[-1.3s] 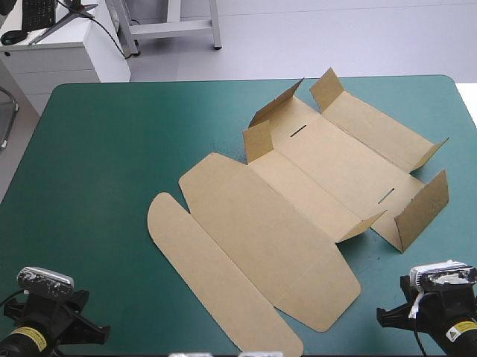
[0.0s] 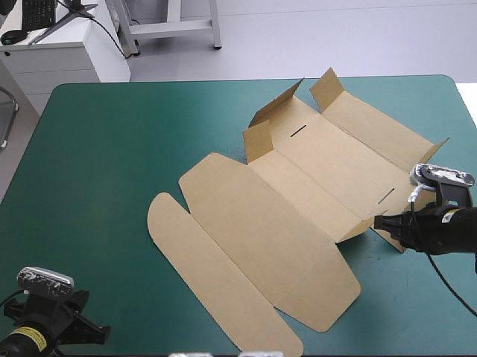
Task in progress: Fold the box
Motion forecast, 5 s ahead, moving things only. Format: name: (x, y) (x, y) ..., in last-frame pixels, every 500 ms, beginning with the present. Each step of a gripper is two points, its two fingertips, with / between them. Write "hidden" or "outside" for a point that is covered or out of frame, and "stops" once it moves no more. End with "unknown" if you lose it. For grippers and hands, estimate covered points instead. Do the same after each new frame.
brown cardboard box: (297, 208) (297, 208) (297, 208) (297, 208) (297, 209) (296, 210) (297, 210) (276, 208) (248, 222) (238, 238) (231, 249)
right gripper: (396, 230)/(400, 225) (381, 229)/(389, 232) (365, 229)/(378, 238) (350, 228)/(367, 245) (353, 224)/(362, 232) (359, 222)/(363, 224) (362, 197)/(366, 199) (326, 162)/(329, 160) (271, 155)/(273, 151) (251, 158)/(252, 148) (251, 160)/(253, 139)

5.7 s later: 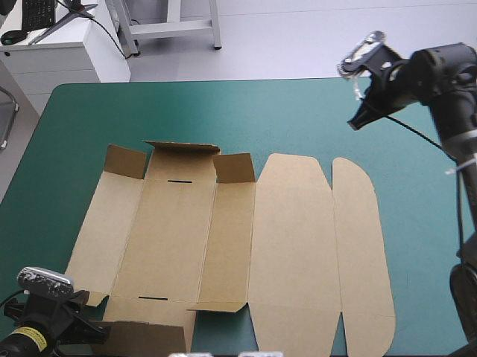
left gripper: (61, 303)/(69, 305) (61, 303)/(69, 305) (62, 303)/(69, 305) (67, 301)/(75, 303) (83, 245)/(89, 248) (73, 170)/(79, 172) outside outside outside (34, 210)/(39, 192) (61, 237)/(71, 229)
right gripper: (367, 102)/(382, 84) (437, 166)/(456, 164) (415, 214)/(432, 211) (398, 257)/(411, 253) (397, 263)/(407, 259) (396, 261)/(406, 258) stops

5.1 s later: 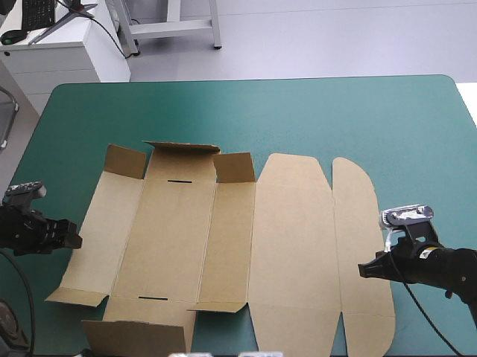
brown cardboard box: (229, 254) (229, 254) (229, 253) (230, 253) (231, 253) (228, 250) (234, 242) (249, 234) (264, 232) (279, 230) (281, 228)
left gripper: (70, 247)/(81, 242) (86, 242)/(98, 238) (97, 245)/(110, 243) (109, 248)/(122, 248) (110, 251)/(117, 250) (107, 243)/(112, 242) (129, 197)/(133, 198) (167, 153)/(170, 157) (202, 145)/(204, 149) (237, 137)/(237, 141) (245, 136)/(245, 141)

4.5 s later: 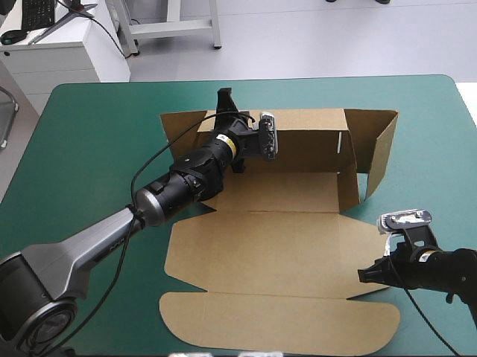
left gripper: (237, 137)/(237, 141) (245, 136)/(245, 141) (252, 136)/(252, 141) stops
right gripper: (390, 264)/(400, 261) (390, 253)/(400, 250) (393, 243)/(402, 240) (408, 236)/(416, 233) (416, 220)/(423, 217) (422, 201)/(428, 199) (406, 131)/(411, 129) (388, 125)/(393, 124) (371, 119)/(375, 118) (367, 138)/(371, 137) (363, 158)/(367, 156)

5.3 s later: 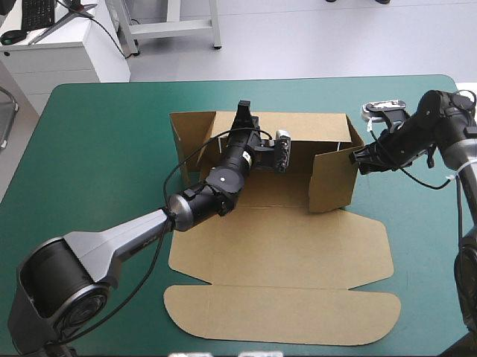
brown cardboard box: (279, 228) (278, 228) (278, 228) (280, 226) (282, 223) (274, 214) (270, 208) (269, 206) (267, 205) (266, 207) (266, 212)
left gripper: (253, 138)/(253, 142) (252, 137)/(252, 141) (252, 137)/(252, 141) (250, 135)/(250, 140) (249, 134)/(249, 138) (244, 131)/(245, 136) (242, 130)/(243, 134) (241, 129)/(242, 134) (241, 129)/(242, 134) (263, 126)/(262, 152) (270, 121)/(272, 165)
right gripper: (361, 170)/(364, 168) (350, 169)/(354, 167) (349, 168)/(352, 166) (342, 167)/(345, 165) (335, 167)/(338, 164) (321, 158)/(320, 154) (317, 167)/(311, 148) (315, 166)/(312, 142) (314, 161)/(314, 136) (310, 161)/(312, 138) (308, 163)/(311, 141)

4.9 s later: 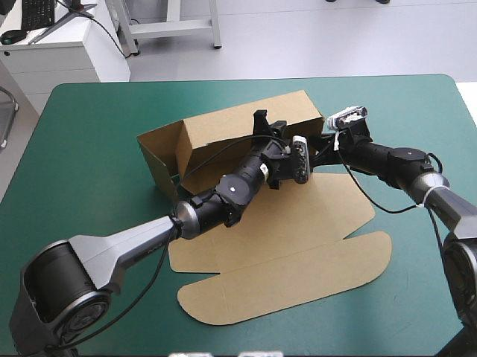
brown cardboard box: (265, 209) (273, 232) (281, 251) (284, 250) (281, 237) (278, 228) (277, 228) (275, 228) (273, 227) (274, 220) (277, 209)
left gripper: (283, 123)/(281, 170) (178, 103)/(205, 135) (86, 92)/(135, 113) (56, 128)/(96, 158) (54, 140)/(89, 171) (58, 143)/(91, 173) (59, 145)/(92, 174) (62, 146)/(93, 173) (64, 147)/(95, 173) (75, 142)/(102, 164) (90, 133)/(111, 150)
right gripper: (307, 162)/(310, 139) (317, 171)/(322, 158) (326, 176)/(332, 172) (328, 163)/(335, 162) (328, 147)/(334, 146) (326, 134)/(336, 132) (324, 134)/(339, 131) (323, 143)/(334, 141) (322, 152)/(329, 151) (327, 148)/(333, 147) (336, 134)/(342, 133)

